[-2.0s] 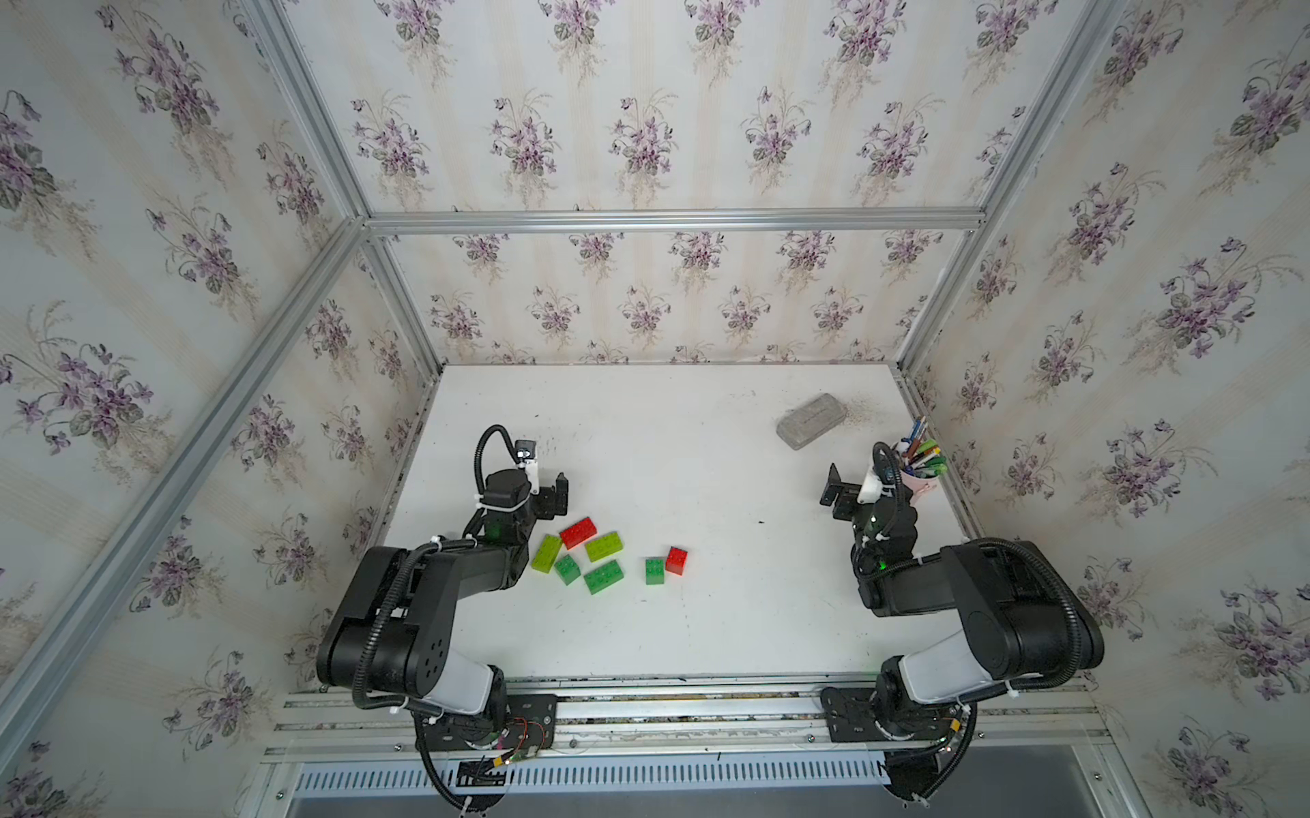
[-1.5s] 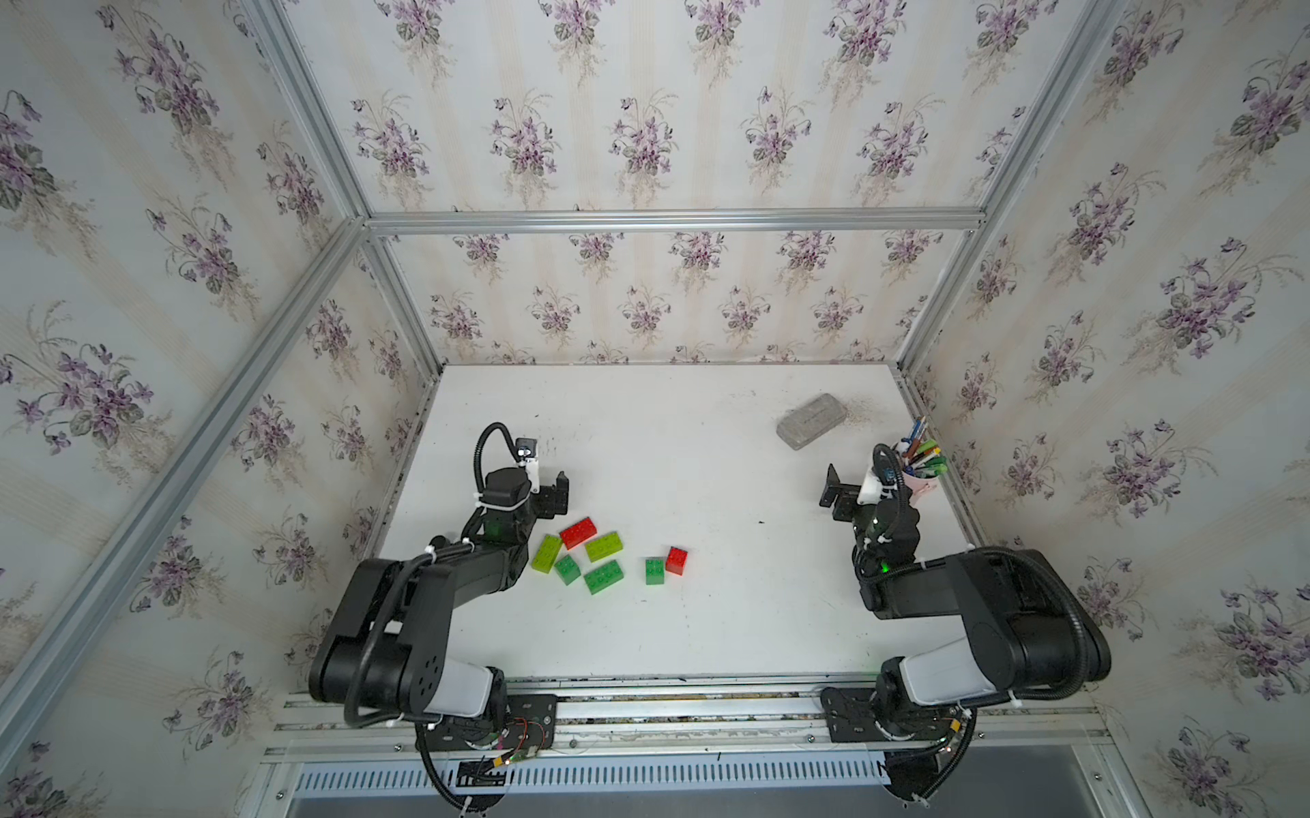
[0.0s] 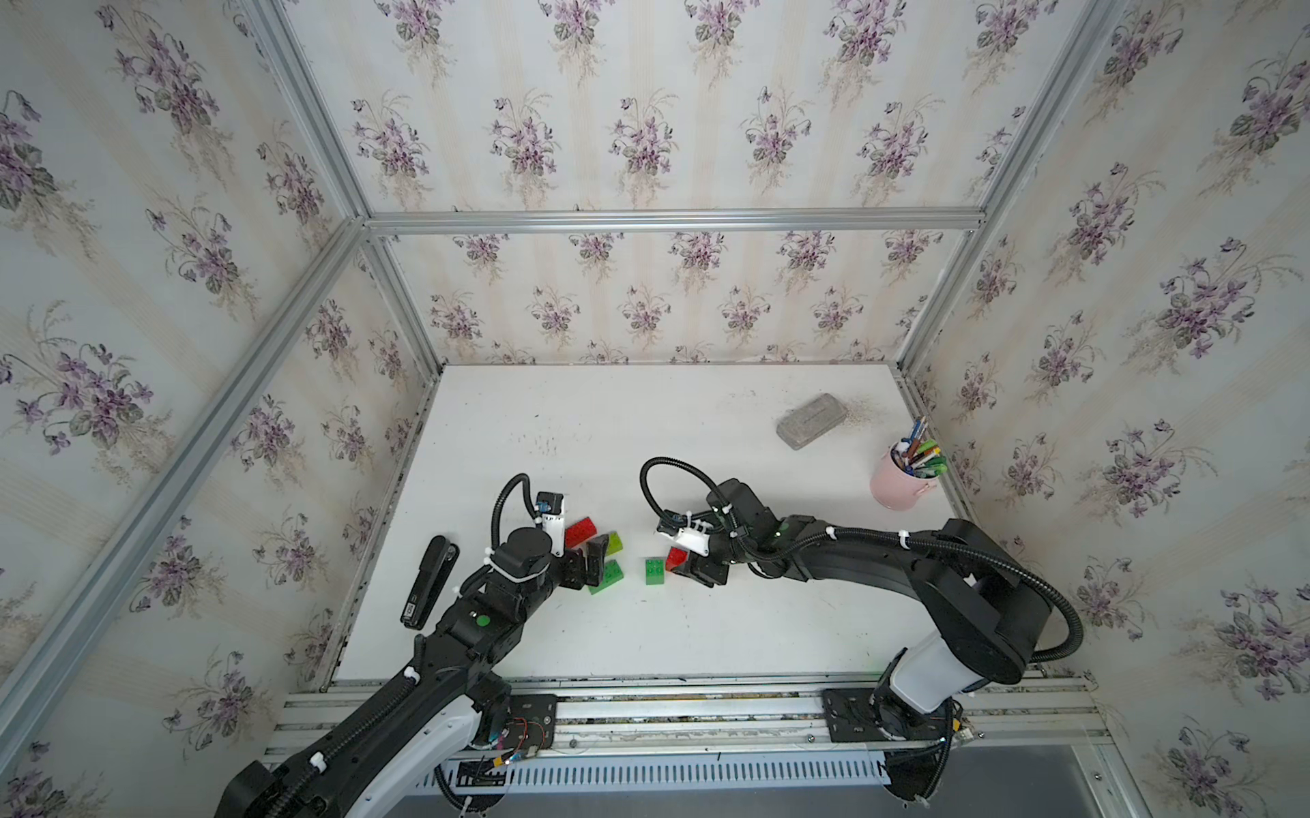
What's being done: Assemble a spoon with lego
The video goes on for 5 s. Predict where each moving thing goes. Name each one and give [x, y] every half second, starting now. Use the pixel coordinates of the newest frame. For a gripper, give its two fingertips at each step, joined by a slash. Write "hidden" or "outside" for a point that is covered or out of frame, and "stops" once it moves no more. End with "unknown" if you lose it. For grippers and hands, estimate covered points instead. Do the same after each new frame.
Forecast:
small red lego brick: [675, 560] [669, 541] [663, 523] [660, 512] [661, 513] [661, 513] [661, 513] [661, 513] hidden hidden hidden
small green lego brick: [655, 571] [655, 571] [655, 571] [655, 571] [655, 571] [655, 571] [655, 571] [655, 571] [658, 543] [660, 526] [661, 511]
robot's left gripper: [557, 530]/[606, 538] [556, 531]/[605, 539] [555, 535]/[604, 541] [555, 538]/[603, 544] [554, 539]/[603, 544] [553, 540]/[602, 546] [553, 543]/[601, 548] [553, 544]/[601, 549] [555, 545]/[603, 550] [587, 545]/[631, 566] [587, 545]/[631, 568]
robot's right gripper: [673, 570]/[681, 539] [672, 560]/[674, 547] [669, 527]/[670, 513] [659, 516]/[659, 503] [658, 522]/[660, 497] [665, 548]/[666, 517] [658, 582]/[659, 549] [650, 579]/[651, 555] [653, 567]/[654, 551] [655, 497]/[656, 482] [658, 499]/[659, 485]

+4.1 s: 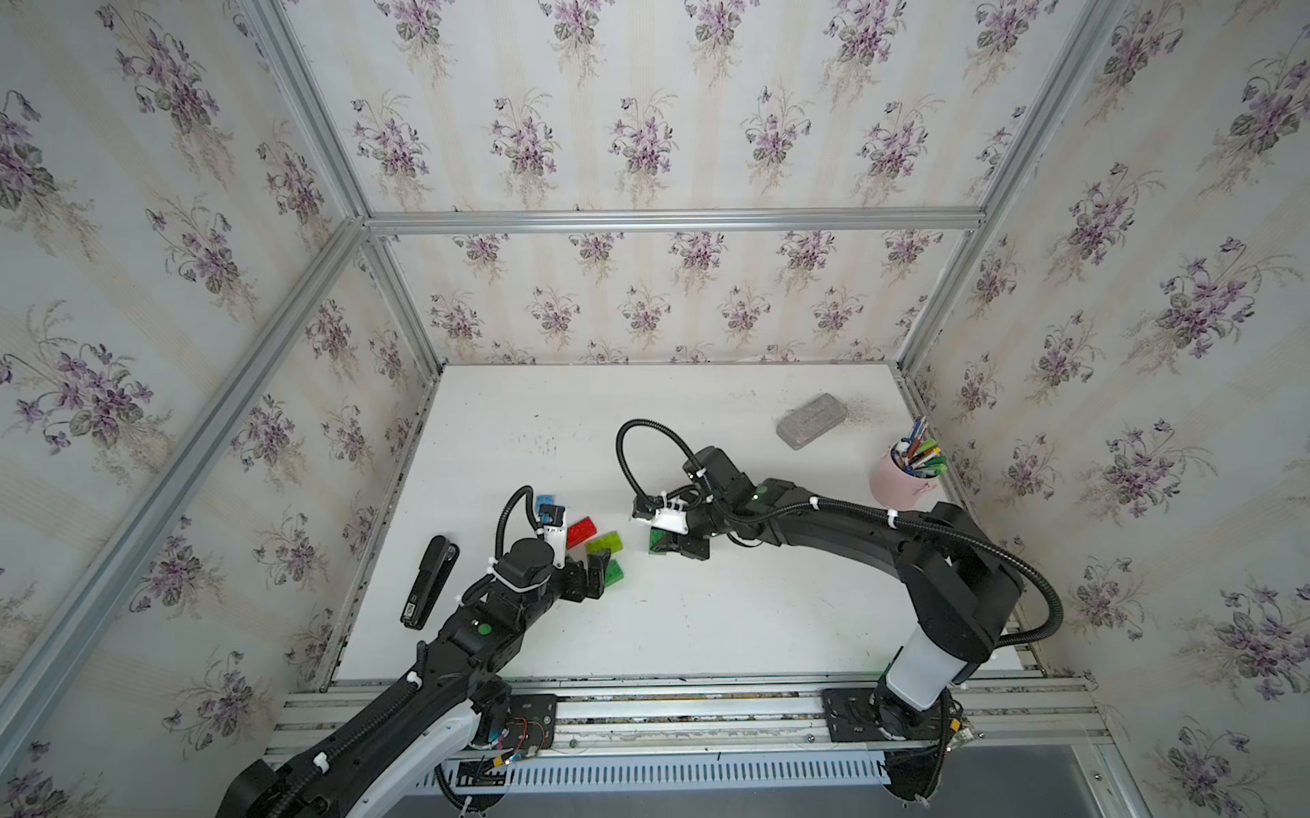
small green lego brick: [659, 538] [660, 523] [661, 508] [660, 500] stops
robot's left gripper: [561, 544]/[609, 552] [588, 545]/[632, 567] [587, 545]/[631, 568] [586, 546]/[631, 568] [585, 546]/[630, 567] [585, 546]/[630, 567] [585, 546]/[630, 567] [585, 546]/[630, 567] [585, 546]/[629, 567] [584, 545]/[629, 566] [584, 530]/[632, 549]
robot's right gripper: [653, 546]/[654, 530] [655, 496]/[656, 481] [657, 500]/[658, 486] [657, 507]/[658, 493] [655, 505]/[656, 491] [655, 500]/[656, 486] [657, 504]/[658, 491] [656, 504]/[657, 491] [649, 502]/[650, 489] [651, 503]/[656, 472] [675, 497]/[686, 462]

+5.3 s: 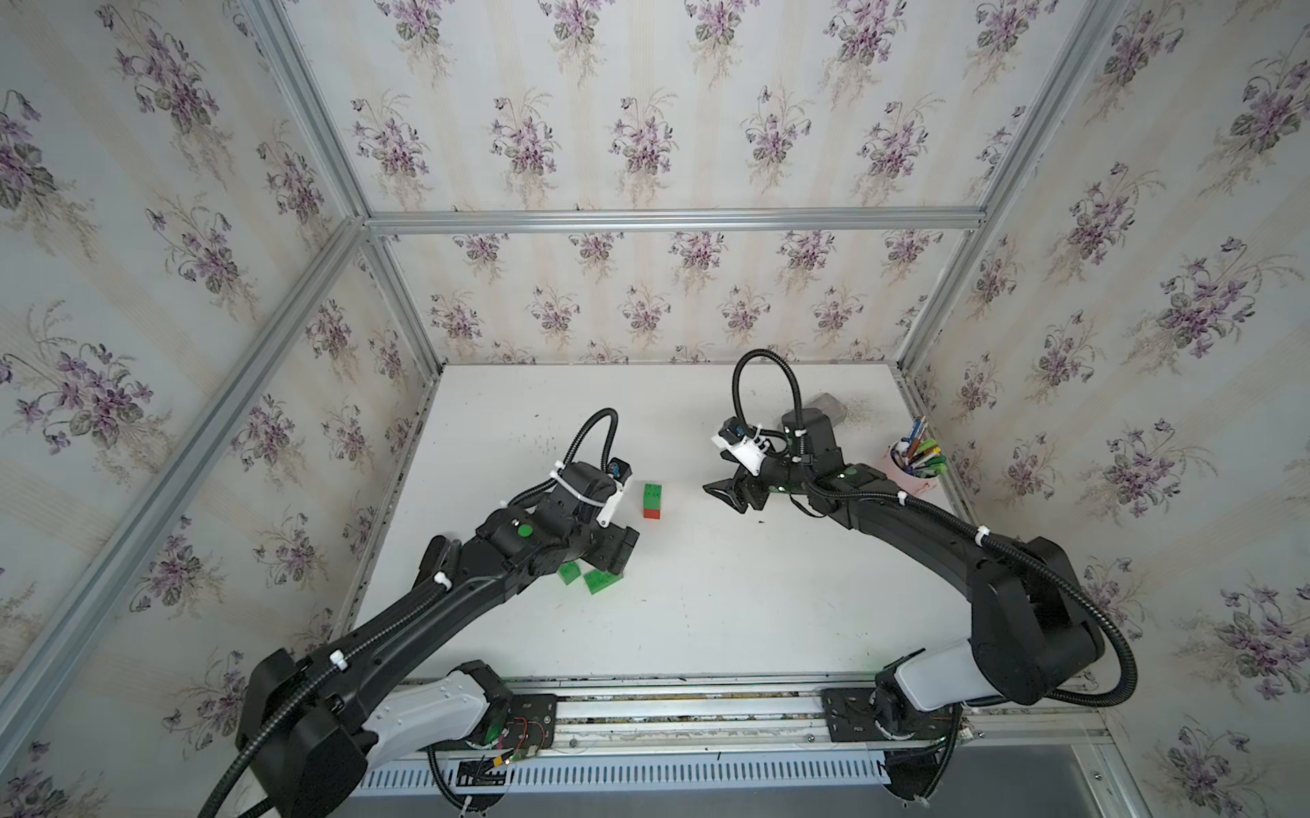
long green lego brick: [604, 577] [604, 577] [604, 577] [607, 577] [628, 579] [675, 579] [675, 579] [673, 579] hidden hidden hidden
robot's left gripper: [592, 518]/[633, 542] [585, 548]/[605, 572] [592, 561]/[608, 585] [599, 571]/[610, 588] [623, 571]/[630, 586] [669, 571]/[675, 587] [665, 546]/[680, 577] [568, 512]/[599, 533] [552, 525]/[586, 545] stops
robot's right gripper: [705, 487]/[722, 456] [729, 465]/[749, 435] [729, 462]/[749, 433] [730, 463]/[750, 434] [733, 465]/[754, 437] [754, 447]/[784, 428] [753, 450]/[788, 433] [673, 555]/[713, 531] [652, 593]/[695, 569] [654, 588]/[691, 568] [662, 581]/[687, 568]

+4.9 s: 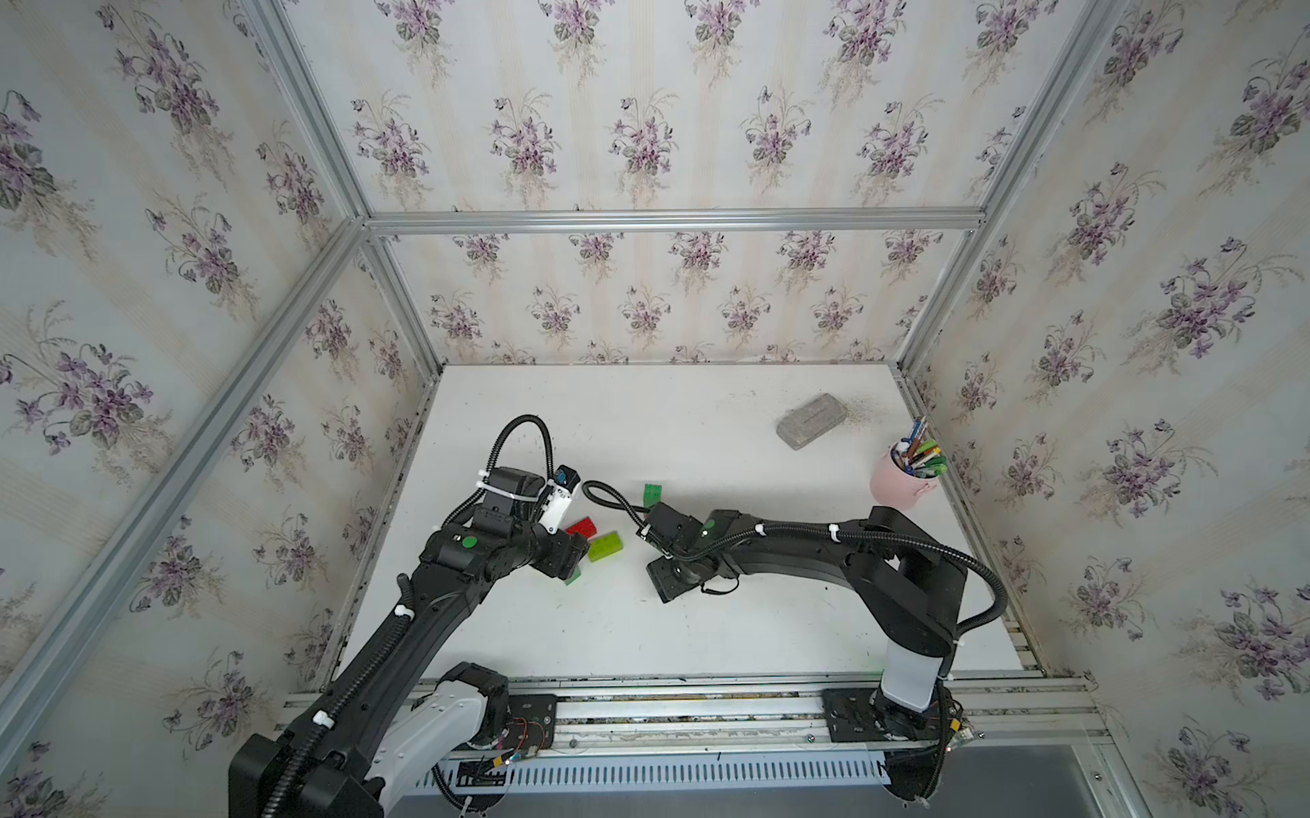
robot's right gripper: [658, 584]/[688, 568] [658, 545]/[688, 536] [638, 483]/[668, 483] [642, 479]/[673, 480] [638, 477]/[669, 478] [636, 482]/[667, 484] [637, 483]/[668, 485] [639, 487]/[670, 489] [638, 487]/[669, 487] [625, 486]/[670, 485] [615, 459]/[662, 454]

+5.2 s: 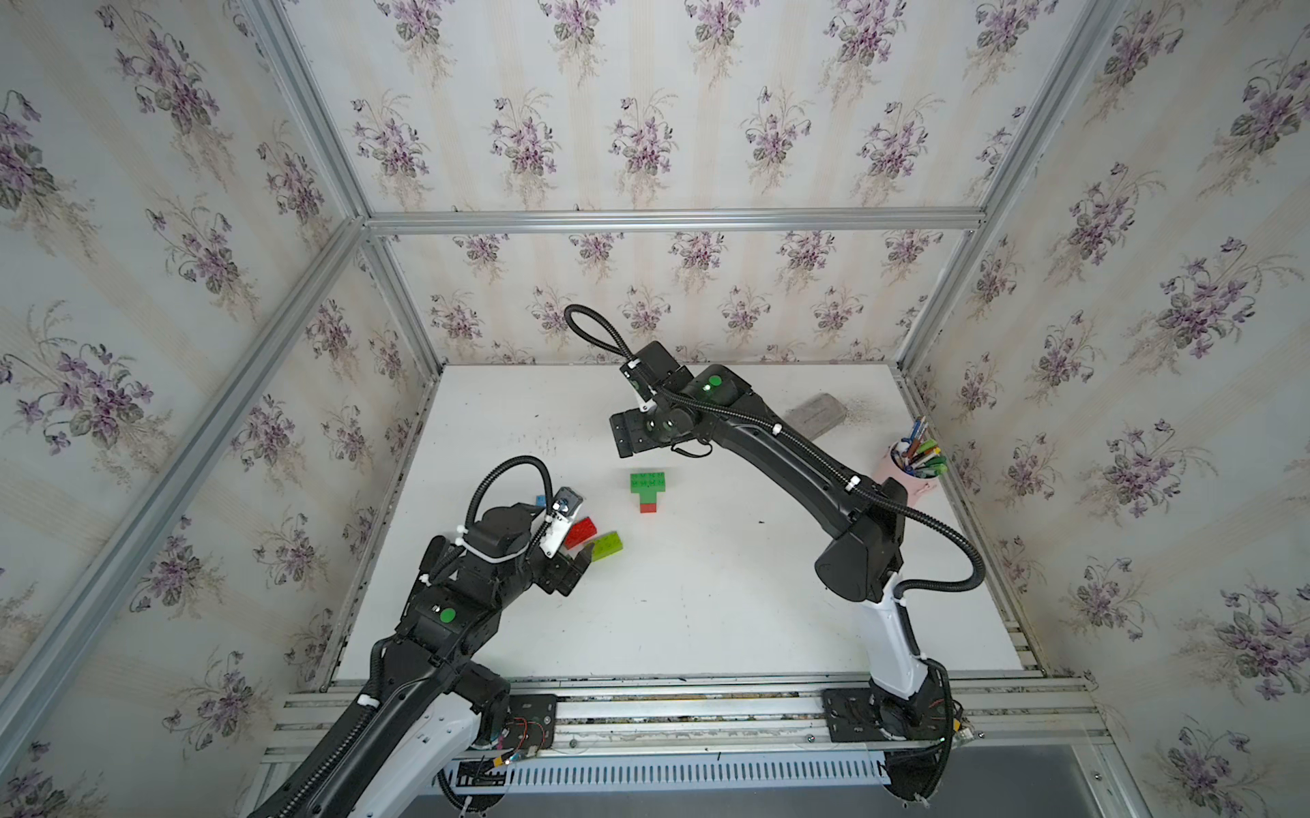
long lime lego brick: [604, 546] [604, 546] [604, 546] [604, 546] [604, 546] [604, 546] [604, 546] [602, 528] [622, 489] [651, 462] [655, 464]
robot's left gripper: [546, 510]/[590, 544] [516, 479]/[567, 485] [493, 481]/[535, 465] [489, 498]/[529, 476] [490, 503]/[531, 482] [490, 504]/[531, 484] [491, 506]/[532, 485] [490, 508]/[532, 489] [512, 506]/[554, 498] [577, 508]/[620, 530] [593, 499]/[634, 527]
robot's right gripper: [618, 442]/[664, 429] [651, 508]/[673, 465] [618, 559]/[614, 511] [597, 561]/[591, 529] [594, 560]/[588, 532] [595, 559]/[590, 534] [598, 558]/[594, 540] [594, 542]/[593, 529] [616, 488]/[616, 474] [647, 467]/[648, 453] [647, 468]/[648, 454]

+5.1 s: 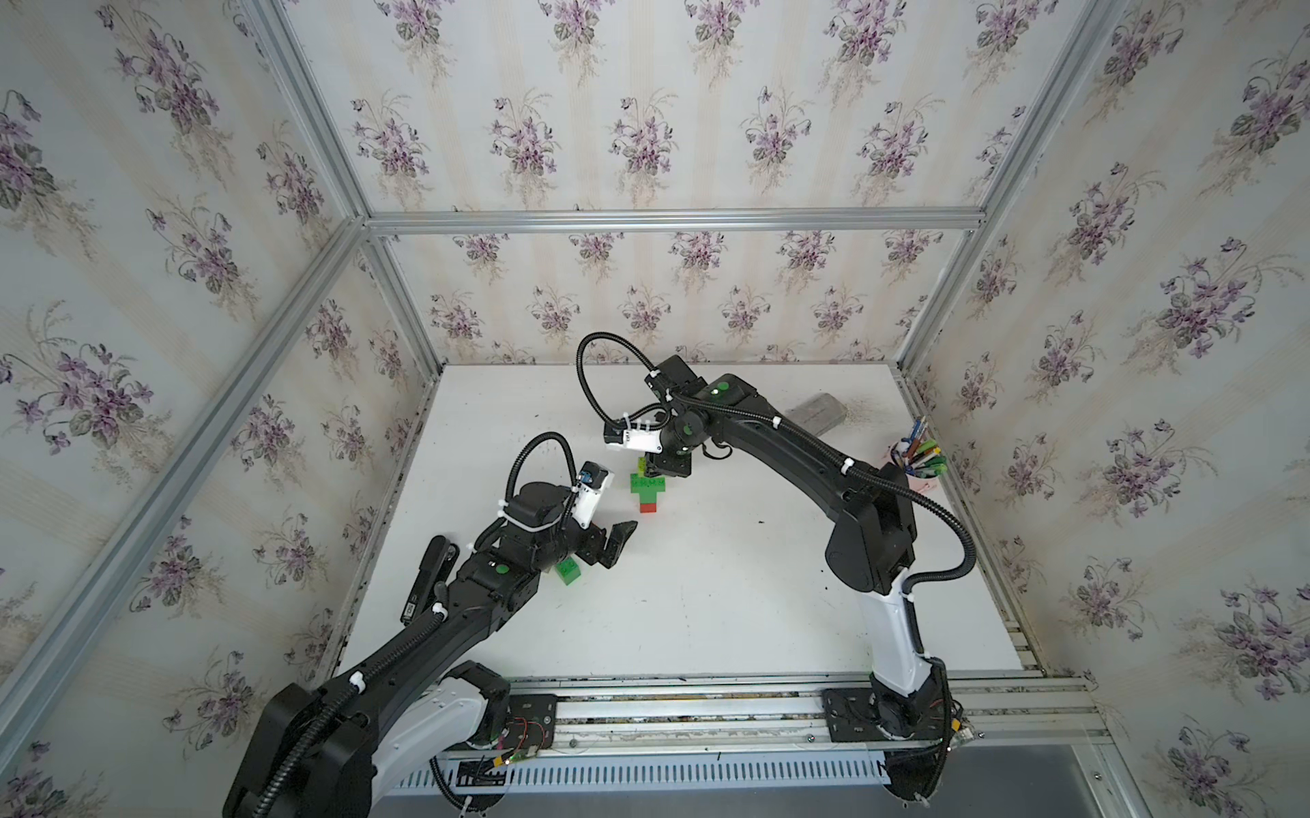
robot's left gripper: [594, 496]/[635, 525] [583, 498]/[624, 529] [580, 499]/[621, 530] [579, 499]/[620, 529] [579, 499]/[620, 529] [576, 499]/[618, 529] [566, 492]/[609, 522] [555, 495]/[594, 523] [566, 505]/[590, 530] [575, 525]/[587, 540] [572, 522]/[581, 534]
robot's right gripper: [648, 471]/[649, 457] [652, 476]/[652, 463] [651, 479]/[651, 466] [650, 478]/[650, 465] [649, 481]/[649, 469] [646, 483]/[646, 467] [643, 479]/[645, 450] [678, 466]/[684, 435] [705, 470]/[712, 440] [718, 465]/[726, 437] [721, 466]/[730, 438]

